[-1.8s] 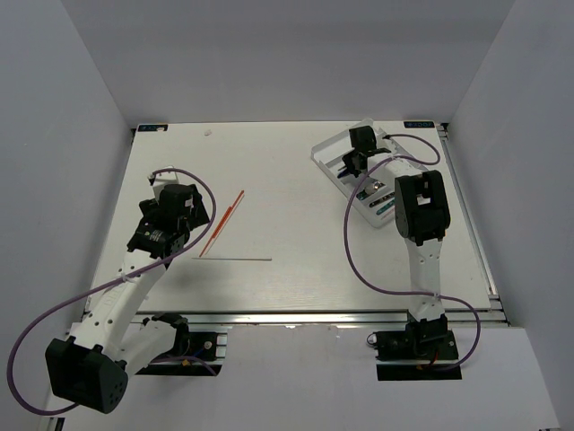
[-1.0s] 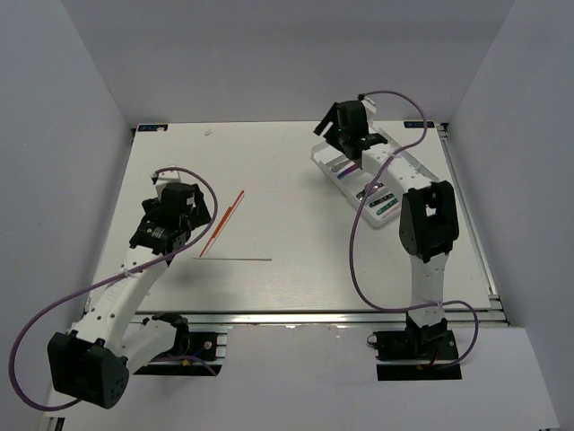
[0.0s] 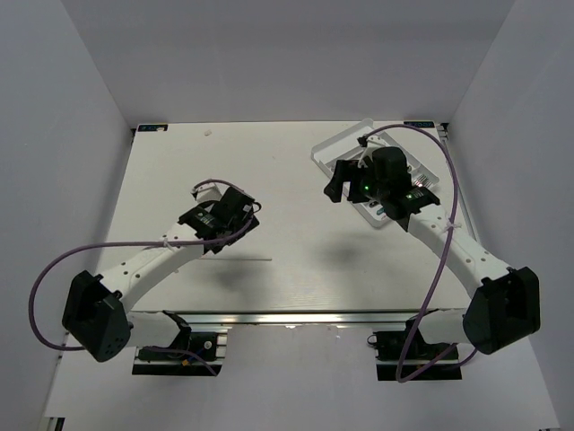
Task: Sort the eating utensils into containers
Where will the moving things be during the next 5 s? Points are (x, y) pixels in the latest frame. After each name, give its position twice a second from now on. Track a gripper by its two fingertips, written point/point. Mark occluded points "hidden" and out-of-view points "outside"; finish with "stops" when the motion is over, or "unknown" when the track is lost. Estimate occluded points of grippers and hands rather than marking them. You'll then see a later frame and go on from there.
white chopstick: (232, 259) (232, 259) (232, 259) (232, 259) hidden (239, 238) (301, 220) (332, 243) (346, 257) (352, 262) (352, 262)
orange chopstick: hidden (215, 232) (215, 232) (215, 232) (219, 221) (221, 218) (221, 218) (221, 218) hidden hidden (221, 218)
robot's left gripper: (223, 240)/(249, 223) (241, 246)/(254, 228) (242, 263)/(249, 252) (246, 262)/(249, 257) (242, 271)/(242, 271) (245, 250)/(245, 250) (301, 236)/(301, 236) (310, 217)/(310, 217) (240, 197)/(271, 193) (212, 227)/(245, 230) (212, 224)/(245, 226)
robot's right gripper: (325, 190)/(350, 188) (338, 198)/(363, 199) (338, 199)/(362, 201) (343, 197)/(366, 200) (350, 197)/(373, 200) (334, 202)/(351, 203) (302, 202)/(314, 203) (305, 196)/(305, 196) (327, 207)/(352, 211) (359, 231)/(380, 245) (365, 246)/(373, 252)

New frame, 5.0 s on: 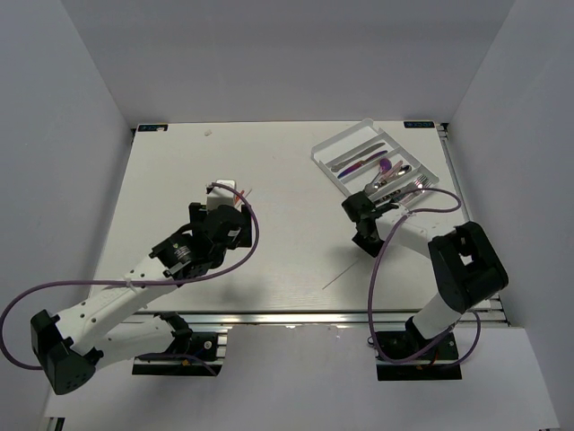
white chopstick: (352, 262) (343, 259) (286, 243) (317, 147) (342, 143) stops
robot's left gripper: (212, 224)/(245, 226) (210, 224)/(243, 225) (203, 222)/(237, 221) (194, 221)/(228, 218) (193, 221)/(226, 218) (193, 222)/(227, 220) (192, 222)/(226, 219) (195, 210)/(225, 204) (244, 183)/(264, 184) (249, 185)/(263, 190) (242, 186)/(257, 191)
robot's right gripper: (365, 246)/(373, 252) (358, 246)/(358, 246) (295, 220)/(295, 220) (330, 130)/(330, 130) (364, 128)/(364, 128) (368, 120)/(368, 120) (360, 126)/(366, 135) (361, 98)/(371, 109) (346, 194)/(358, 199) (344, 195)/(356, 199) (341, 197)/(354, 201)

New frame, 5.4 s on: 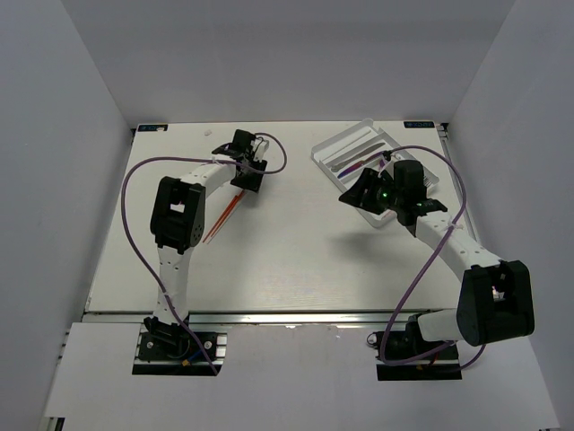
white chopstick: (230, 215) (230, 215) (231, 215) (233, 217) (251, 230) (274, 244) (285, 244) (305, 218) (326, 223) (331, 224) (331, 224)
robot's left gripper: (246, 187)/(258, 191) (249, 191)/(259, 194) (254, 197)/(261, 199) (252, 203)/(261, 206) (264, 208)/(266, 208) (287, 216)/(288, 216) (277, 207)/(279, 206) (286, 192)/(287, 191) (250, 199)/(277, 189) (198, 201)/(231, 197) (175, 217)/(206, 211)
robot's right gripper: (340, 198)/(352, 202) (338, 197)/(350, 201) (335, 196)/(346, 200) (334, 196)/(345, 200) (334, 196)/(345, 200) (327, 200)/(342, 205) (321, 206)/(334, 209) (292, 214)/(306, 210) (297, 194)/(315, 189) (313, 198)/(324, 195) (317, 198)/(318, 197)

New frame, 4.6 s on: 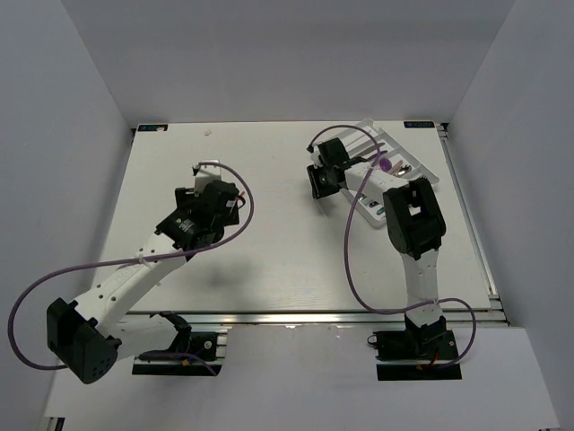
white chopstick: (331, 224) (331, 224) (310, 221) (318, 152) (347, 127) (349, 136) (345, 144) stops
robot's left gripper: (192, 212)/(225, 209) (176, 217)/(207, 211) (177, 217)/(208, 211) (177, 218)/(209, 212) (179, 221)/(210, 216) (181, 222)/(212, 217) (183, 221)/(214, 216) (213, 205)/(241, 203) (241, 178)/(259, 182) (237, 187)/(249, 190) (241, 194)/(248, 195)
robot's right gripper: (315, 197)/(321, 194) (317, 198)/(317, 198) (293, 198)/(293, 198) (332, 127)/(332, 127) (369, 106)/(369, 106) (369, 121)/(369, 121) (364, 116)/(372, 129) (367, 88)/(380, 99) (346, 186)/(361, 193) (349, 181)/(364, 186) (349, 181)/(364, 186)

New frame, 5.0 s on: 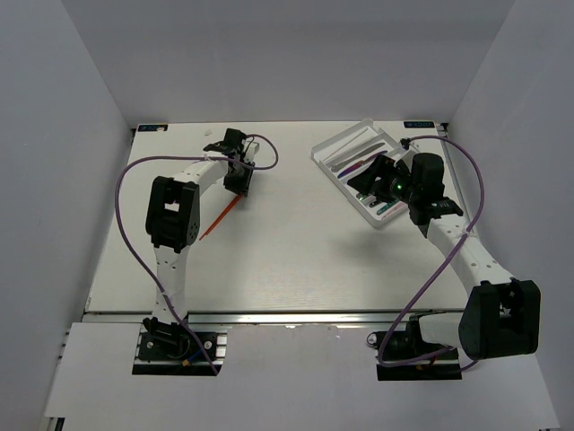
orange chopstick: (225, 213) (238, 217) (257, 224) (273, 217) (288, 217) (299, 199) (342, 136) (343, 143) (338, 145) stops
robot's left gripper: (241, 194)/(247, 195) (247, 195)/(248, 196) (259, 208)/(261, 208) (270, 184)/(271, 184) (286, 187)/(287, 186) (261, 178)/(287, 168) (205, 182)/(236, 176) (202, 188)/(232, 184) (206, 184)/(236, 185) (222, 198)/(243, 202) (231, 201)/(241, 204)
robot's right gripper: (349, 181)/(364, 186) (349, 181)/(364, 186) (350, 186)/(367, 193) (305, 210)/(319, 210) (283, 202)/(293, 203) (289, 190)/(289, 190) (347, 127)/(347, 127) (352, 133)/(354, 136) (349, 113)/(360, 128) (340, 170)/(353, 178) (340, 176)/(353, 180)

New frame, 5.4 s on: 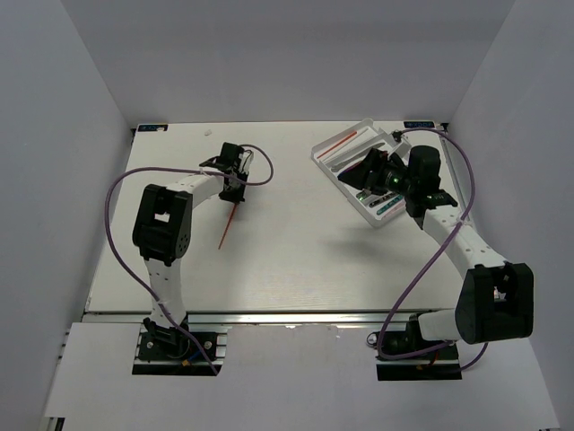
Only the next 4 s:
orange chopstick: (229, 224) (250, 226) (275, 217) (289, 210) (333, 149) (342, 134) (342, 148) stops
robot's left gripper: (238, 202)/(238, 202) (243, 213)/(243, 213) (274, 188)/(274, 188) (280, 184)/(285, 181) (204, 181)/(235, 174) (182, 207)/(214, 202) (183, 207)/(214, 203) (147, 179)/(178, 165) (135, 207)/(167, 191)
robot's right gripper: (340, 176)/(353, 180) (328, 193)/(338, 197) (284, 203)/(295, 204) (278, 204)/(278, 204) (330, 135)/(331, 135) (352, 125)/(353, 127) (346, 124)/(356, 138) (363, 137)/(392, 141) (388, 210)/(418, 211)

